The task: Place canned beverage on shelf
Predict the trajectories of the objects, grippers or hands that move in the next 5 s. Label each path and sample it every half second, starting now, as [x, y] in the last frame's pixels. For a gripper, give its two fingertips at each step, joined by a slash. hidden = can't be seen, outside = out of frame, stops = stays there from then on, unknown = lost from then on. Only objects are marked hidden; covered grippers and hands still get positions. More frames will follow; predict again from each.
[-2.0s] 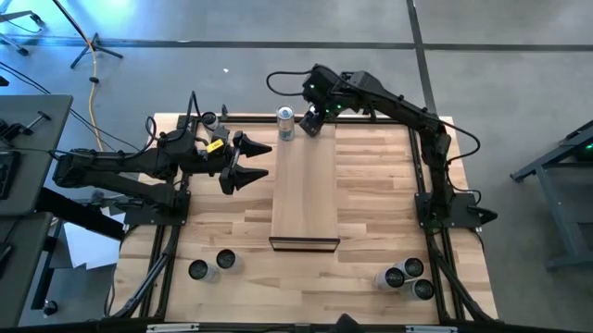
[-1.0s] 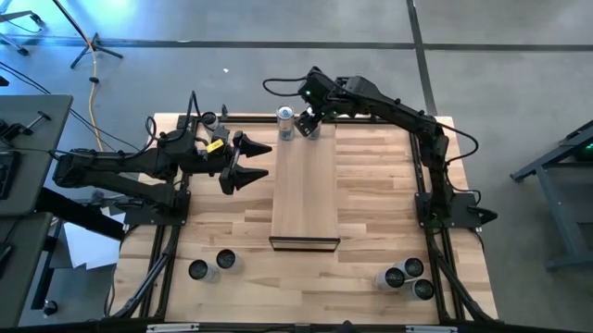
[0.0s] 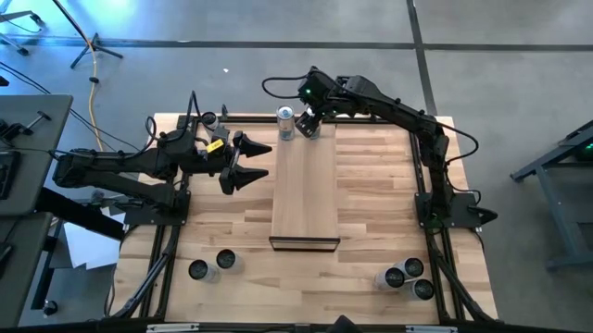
robot's right gripper: [305, 119]/[316, 108] [306, 115]/[317, 104] [303, 110]/[313, 97] [313, 96]/[321, 81] [319, 110]/[320, 95] [319, 113]/[318, 99] [316, 116]/[315, 102] [315, 118]/[314, 104] [315, 117]/[314, 102] [315, 119]/[315, 105] [314, 121]/[315, 107]

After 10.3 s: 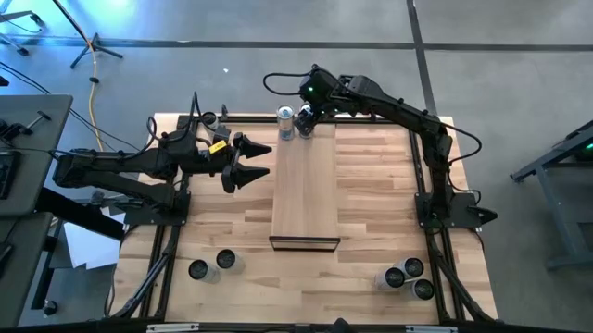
robot's right gripper: [302, 118]/[312, 109] [302, 118]/[312, 109] [301, 118]/[312, 109] [300, 120]/[313, 107] [300, 118]/[314, 106] [300, 120]/[315, 105] [297, 111]/[313, 94] [304, 132]/[312, 108] [315, 164]/[317, 135] [337, 169]/[339, 141] [335, 173]/[341, 157]

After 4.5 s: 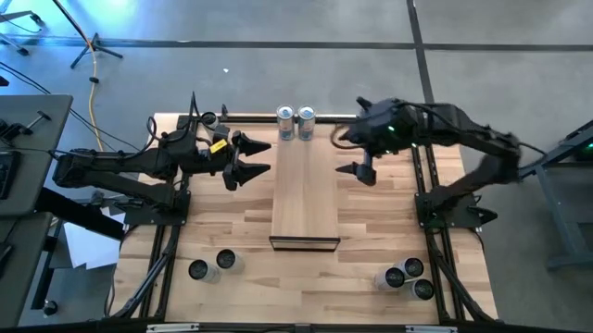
robot's left gripper: [272, 147]/[271, 166] [272, 146]/[271, 169] [270, 152]/[270, 180] [266, 152]/[266, 180] [265, 151]/[265, 178] [264, 146]/[265, 171] [245, 119]/[263, 130] [217, 112]/[241, 114] [190, 108]/[216, 107] [193, 114]/[217, 112] [197, 119]/[220, 117]
robot's right gripper: [337, 169]/[339, 141] [335, 173]/[341, 157] [326, 182]/[327, 155] [321, 179]/[321, 153] [319, 172]/[321, 148] [319, 157]/[325, 142] [322, 145]/[334, 129] [327, 144]/[342, 129] [328, 141]/[343, 127] [329, 135]/[345, 124] [329, 135]/[344, 124]

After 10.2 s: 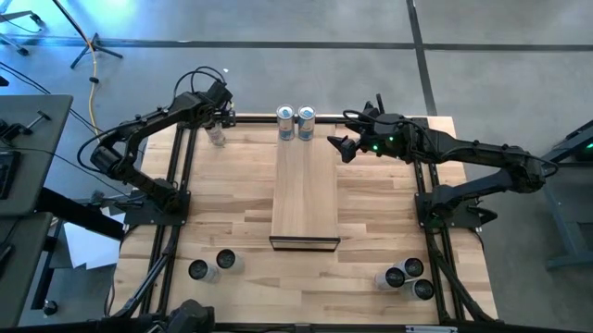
silver can with dark end: [213, 129] [213, 129] [213, 129] [212, 121] [210, 108] [212, 102] [215, 105] [221, 111] [230, 123] [239, 133] [248, 135]
robot's left gripper: [201, 124]/[221, 123] [203, 124]/[219, 124] [205, 124]/[217, 123] [204, 118]/[217, 118] [198, 105]/[210, 103] [198, 98]/[210, 96] [202, 100]/[214, 98] [210, 105]/[220, 106] [217, 115]/[225, 120] [228, 123]/[234, 130] [242, 123]/[246, 131]

